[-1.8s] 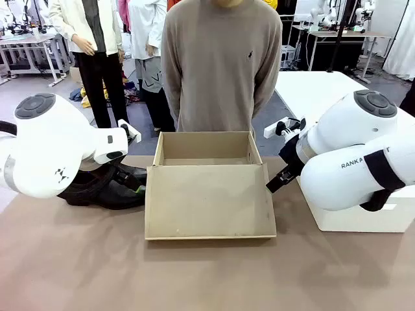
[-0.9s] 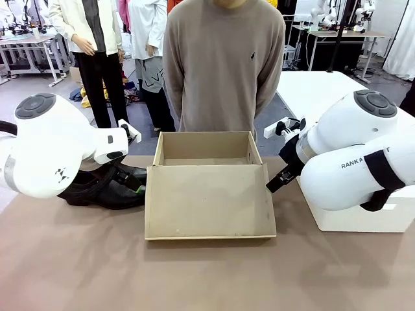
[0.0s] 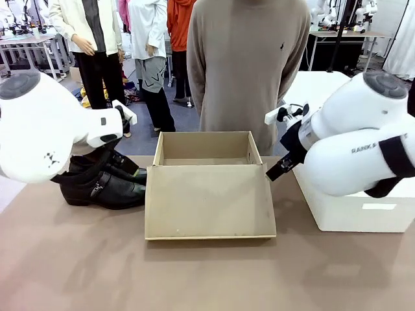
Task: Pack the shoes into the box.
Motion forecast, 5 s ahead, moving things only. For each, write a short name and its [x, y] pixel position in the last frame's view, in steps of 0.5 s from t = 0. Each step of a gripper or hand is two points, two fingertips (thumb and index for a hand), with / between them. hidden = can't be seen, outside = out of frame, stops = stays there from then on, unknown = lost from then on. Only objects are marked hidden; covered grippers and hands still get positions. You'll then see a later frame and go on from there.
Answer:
white tissue paper: [350, 162] [350, 162] [350, 162] [350, 162] [350, 162] [350, 162] [350, 159] [350, 132] [324, 89] [279, 86] [236, 113]
hand on the left: outside outside [202, 129]/[198, 134] outside outside outside outside [263, 95]/[267, 114] [281, 91]/[284, 101] [234, 49]/[238, 54] [203, 73]/[201, 79]
hand on the right: outside outside [287, 138]/[293, 143] outside outside [349, 150]/[375, 155] [353, 139]/[371, 141] [348, 82]/[361, 76] [320, 40]/[331, 28] [287, 82]/[293, 85] [270, 115]/[273, 123]
robot's left gripper: [135, 173]/[113, 160] [133, 153]/[111, 137] [125, 148]/[112, 127] [105, 131]/[101, 110] [105, 131]/[100, 111] [106, 125]/[102, 105] [102, 123]/[99, 103] [102, 123]/[98, 103] [102, 123]/[98, 103] [75, 123]/[78, 101] [56, 113]/[67, 93]
robot's right gripper: [290, 163]/[269, 179] [296, 144]/[275, 159] [308, 126]/[294, 143] [323, 112]/[316, 130] [325, 114]/[318, 132] [322, 109]/[314, 127] [323, 105]/[316, 123] stops

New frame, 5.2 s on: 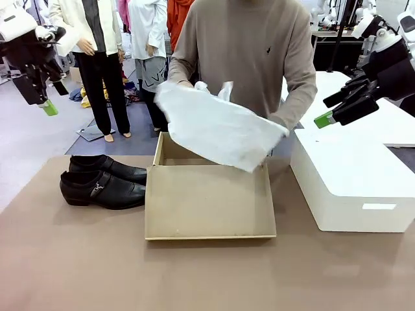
white tissue paper: [219, 125] [201, 135] [203, 142] [214, 160] [212, 176] [211, 177] [211, 177] [211, 178] [211, 178] [211, 179] [210, 184]
hand on the left: [194, 90]/[189, 98] [179, 105]/[175, 114] [188, 147]/[185, 162] [206, 192]/[204, 205] [201, 211]/[195, 222] [192, 159]/[184, 172] [209, 160]/[201, 173] [225, 162]/[217, 173] [195, 167]/[185, 176] [205, 128]/[198, 142] [185, 134]/[183, 146]
hand on the right: [265, 126]/[267, 135] [239, 115]/[241, 122] [231, 119]/[233, 124] [229, 130]/[233, 135] [230, 164]/[238, 174] [226, 187]/[236, 195] [226, 188]/[237, 196] [226, 189]/[238, 198] [228, 190]/[239, 198] [229, 160]/[240, 169] [227, 141]/[229, 150]
robot's left gripper: [54, 113]/[66, 94] [54, 116]/[66, 98] [53, 114]/[65, 96] [55, 115]/[67, 98] [74, 124]/[85, 108] [78, 136]/[87, 121] [79, 140]/[87, 125] [80, 140]/[88, 125] [81, 145]/[89, 130] [85, 146]/[93, 133] [89, 149]/[97, 136]

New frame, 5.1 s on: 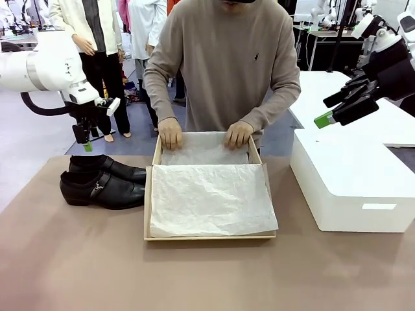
black leather shoe: [109, 172] [109, 172] [109, 172] [109, 172] [109, 172] [109, 172] [108, 172] [108, 174] [106, 169] [98, 150] [96, 129]
hand on the left: [182, 135]/[180, 146] [189, 134]/[186, 144] [197, 133]/[193, 141] [201, 132]/[196, 140] outside outside outside outside outside outside outside
hand on the right: [227, 137]/[226, 146] [244, 142]/[245, 150] [261, 148]/[264, 153] [272, 151]/[276, 155] outside outside outside outside outside outside outside
robot's left gripper: [89, 150]/[97, 137] [90, 154]/[98, 141] [90, 158]/[98, 146] [91, 161]/[99, 149] [91, 167]/[99, 156] [91, 172]/[99, 162] [93, 172]/[97, 167] [95, 170]/[95, 169] [94, 168]/[94, 167] [85, 145]/[85, 145] [81, 123]/[81, 123]

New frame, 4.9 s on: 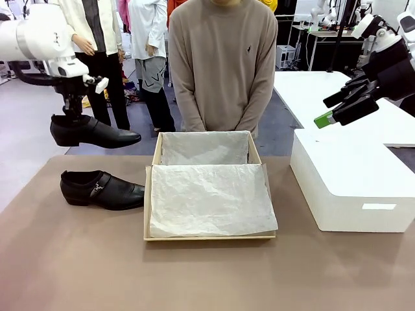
black leather shoe: [93, 133] [111, 116] [133, 115] [135, 116] [146, 112] [164, 115] [185, 124] [194, 134] [196, 136] [197, 137] [200, 139]
robot's left gripper: [80, 128]/[80, 127] [96, 112]/[96, 112] [118, 110]/[118, 110] [121, 112]/[121, 112] [124, 112]/[124, 111] [151, 107]/[151, 106] [173, 115]/[173, 115] [178, 129]/[178, 128] [181, 131]/[181, 130] [181, 131]/[181, 131] [183, 134]/[183, 133]

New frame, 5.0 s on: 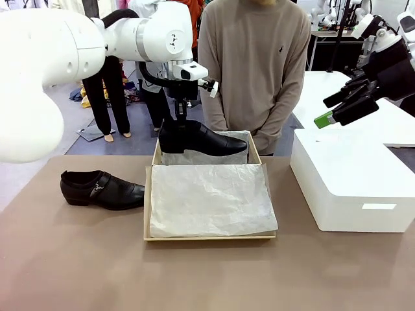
black leather shoe: [200, 139] [206, 146] [206, 150] [206, 151] [204, 155] [204, 157] [201, 165] stops
robot's left gripper: [183, 134]/[183, 133] [190, 139]/[190, 139] [190, 143]/[190, 142] [191, 145]/[191, 144] [189, 149]/[189, 149] [188, 151]/[188, 151] [188, 151]/[188, 145] [180, 139]/[180, 129] [183, 139]/[183, 130] [183, 139]/[183, 129] [154, 116]/[157, 106]

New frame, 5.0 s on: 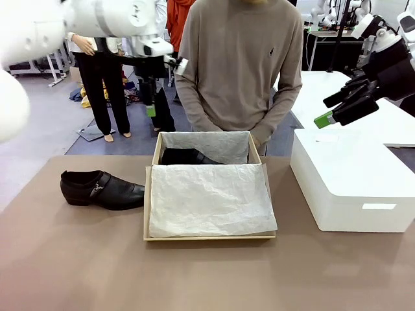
black leather shoe: [201, 165] [201, 165] [202, 156] [204, 150] [205, 155] stops
white tissue paper: [210, 185] [210, 185] [210, 185] [210, 184] [208, 183] [208, 179] [208, 173] [208, 183] [208, 189] stops
hand on the left: outside [199, 116]/[195, 125] [193, 124]/[192, 136] [189, 134]/[189, 147] [184, 141]/[176, 155] [162, 116]/[154, 132] [171, 115]/[166, 123] [187, 143]/[178, 151] [198, 151]/[188, 161] [205, 135]/[199, 146] [211, 131]/[206, 137]
hand on the right: [244, 143]/[246, 152] [221, 117]/[225, 128] [222, 132]/[222, 144] [222, 145]/[220, 158] [224, 141]/[225, 153] [245, 111]/[258, 125] [238, 118]/[244, 125] [223, 139]/[229, 149] [220, 143]/[223, 155] [247, 132]/[248, 141] [273, 137]/[279, 141]
robot's left gripper: [154, 116]/[157, 106] [124, 118]/[134, 105] [118, 129]/[129, 114] [120, 128]/[130, 113] [120, 128]/[130, 113] [100, 128]/[110, 112] [78, 146]/[88, 128] [77, 156]/[87, 138] [78, 156]/[88, 138] [78, 156]/[88, 138] [80, 160]/[90, 142]

